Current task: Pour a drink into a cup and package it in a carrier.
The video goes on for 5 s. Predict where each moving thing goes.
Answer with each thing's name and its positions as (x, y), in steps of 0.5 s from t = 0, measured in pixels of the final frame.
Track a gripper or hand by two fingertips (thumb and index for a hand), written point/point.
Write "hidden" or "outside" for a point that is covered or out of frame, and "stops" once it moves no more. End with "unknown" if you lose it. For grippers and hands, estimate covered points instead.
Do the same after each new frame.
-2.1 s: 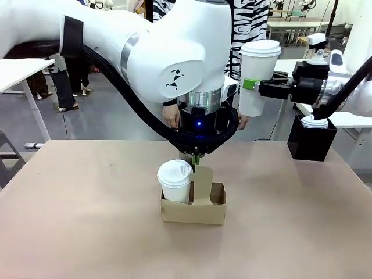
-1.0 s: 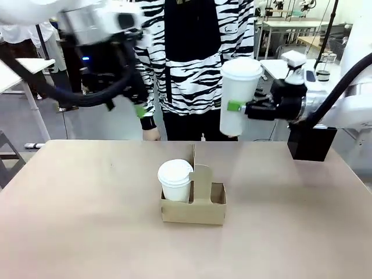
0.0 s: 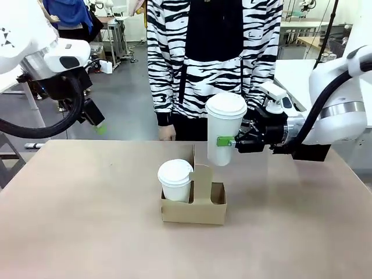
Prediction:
white lidded paper cup: (224, 128) (213, 142) (217, 156) (215, 164) (212, 172) (210, 182) (212, 185) stops
hand on the left: (174, 140)/(169, 145) (180, 140)/(176, 145) (178, 139)/(174, 144) (178, 139)/(174, 144) (178, 139)/(174, 144) (178, 139)/(174, 144) (177, 139)/(173, 144) (177, 139)/(173, 144) (177, 139)/(173, 144) (177, 139)/(173, 143) (182, 128)/(179, 133)
robot's left gripper: (103, 133)/(86, 121) (90, 145)/(79, 130) stops
robot's right gripper: (208, 127)/(217, 142) (198, 141)/(207, 153) (200, 155)/(213, 167) (199, 163)/(212, 174) (197, 173)/(211, 184) (195, 183)/(212, 197) (202, 177)/(219, 195) (230, 167)/(245, 184) (290, 155)/(291, 166) (312, 146)/(302, 154) (311, 146)/(302, 154)

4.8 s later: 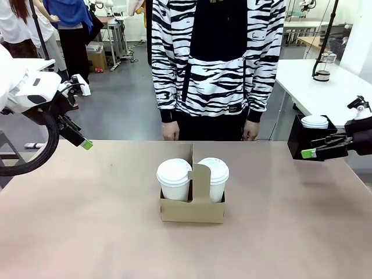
brown cardboard cup carrier: (192, 194) (192, 194) (192, 194) (194, 178) (198, 152) (217, 122) (250, 95) (280, 83) (307, 77) (325, 73) (331, 73)
white lidded paper cup: (212, 185) (212, 185) (212, 185) (211, 169) (210, 142) (223, 113) (252, 87) (278, 75) (300, 70) (319, 67) (330, 69)
white lidded paper cup: (175, 186) (175, 186) (175, 186) (179, 171) (186, 147) (210, 119) (248, 92) (284, 79) (316, 74) (334, 71) (332, 71)
hand on the left: (177, 139)/(173, 143) (191, 113)/(188, 117) (195, 147)/(189, 151) (199, 144)/(192, 148) (203, 117)/(196, 120) (224, 89)/(218, 93) (261, 65)/(255, 69) (292, 54)/(289, 58) (318, 52)/(319, 54) (337, 51)/(341, 52) (344, 52)/(350, 54)
hand on the right: (245, 138)/(249, 141) (246, 138)/(249, 141) (246, 135)/(245, 139) (241, 129)/(239, 132) (233, 119)/(231, 123) outside outside outside outside outside outside

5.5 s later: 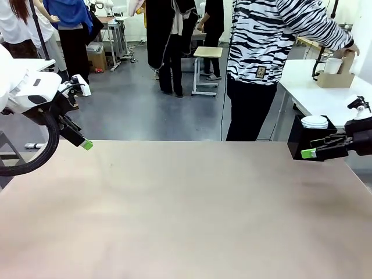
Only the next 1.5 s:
hand on the left: (352, 52)/(358, 55) (328, 69)/(330, 72) (303, 86)/(302, 88) (284, 99)/(280, 102)

